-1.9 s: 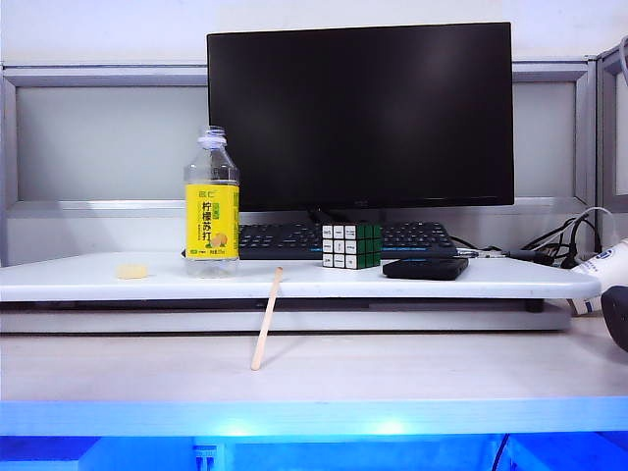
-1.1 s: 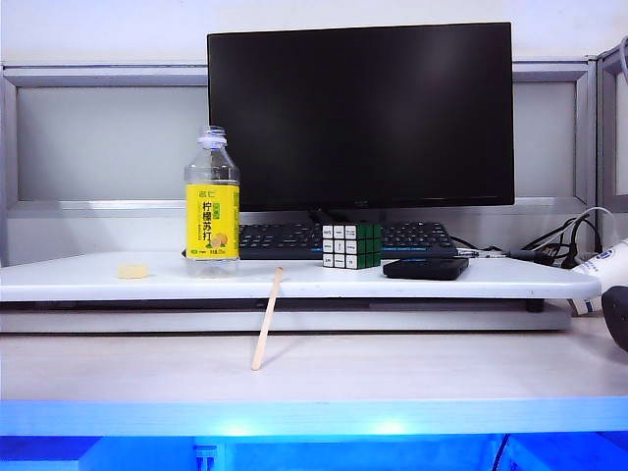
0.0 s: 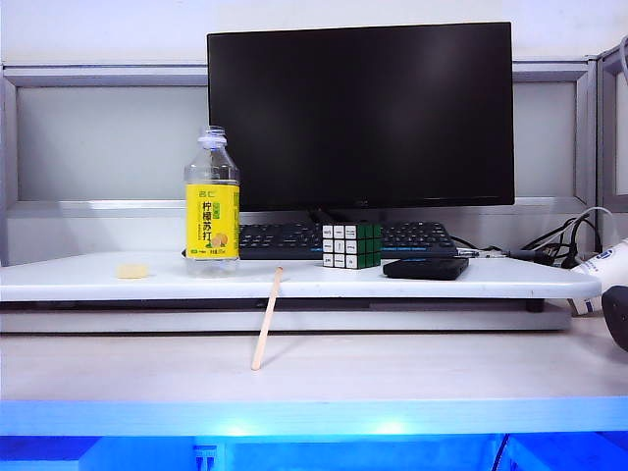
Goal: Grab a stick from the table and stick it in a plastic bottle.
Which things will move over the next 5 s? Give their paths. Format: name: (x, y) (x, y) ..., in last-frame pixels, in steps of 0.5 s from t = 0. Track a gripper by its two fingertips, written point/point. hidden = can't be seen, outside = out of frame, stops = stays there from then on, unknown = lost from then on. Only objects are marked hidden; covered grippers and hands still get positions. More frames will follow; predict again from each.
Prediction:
wooden stick: (267, 319) (267, 319) (267, 319) (267, 319) (267, 319) (267, 319) (265, 307) (265, 225) (261, 120) (253, 75) (249, 69)
robot's left gripper: outside outside outside (0, 95)/(0, 95) (1, 95)/(1, 95) (1, 105)/(1, 105) stops
robot's right gripper: outside outside (526, 35)/(551, 61) (354, 108)/(409, 192) (248, 268)/(306, 329) (248, 286)/(303, 340) (258, 324)/(260, 327) (261, 214)/(262, 215) (256, 113)/(258, 115) (254, 76)/(255, 77) (248, 74)/(249, 75)

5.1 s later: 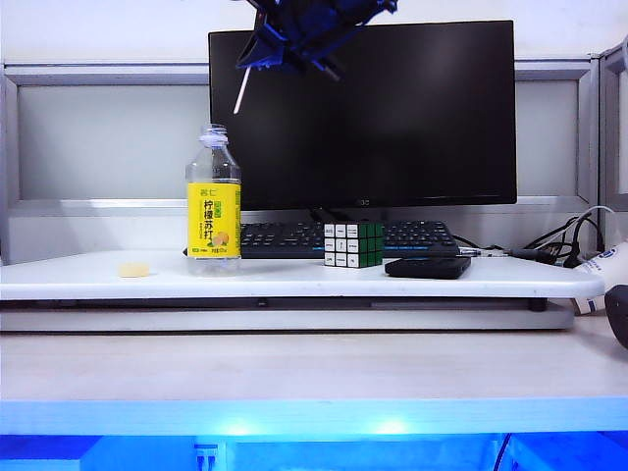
wooden stick: (248, 68) (239, 64) (225, 77) (219, 85) (217, 226) stops
robot's right gripper: (249, 70)/(250, 71) (239, 65)/(240, 66) (212, 80)/(213, 81) (217, 85)/(220, 86) (238, 83)/(238, 83) (322, 35)/(323, 35) (392, 67)/(393, 67) (533, 74)/(535, 75) (607, 144)/(609, 144) outside outside

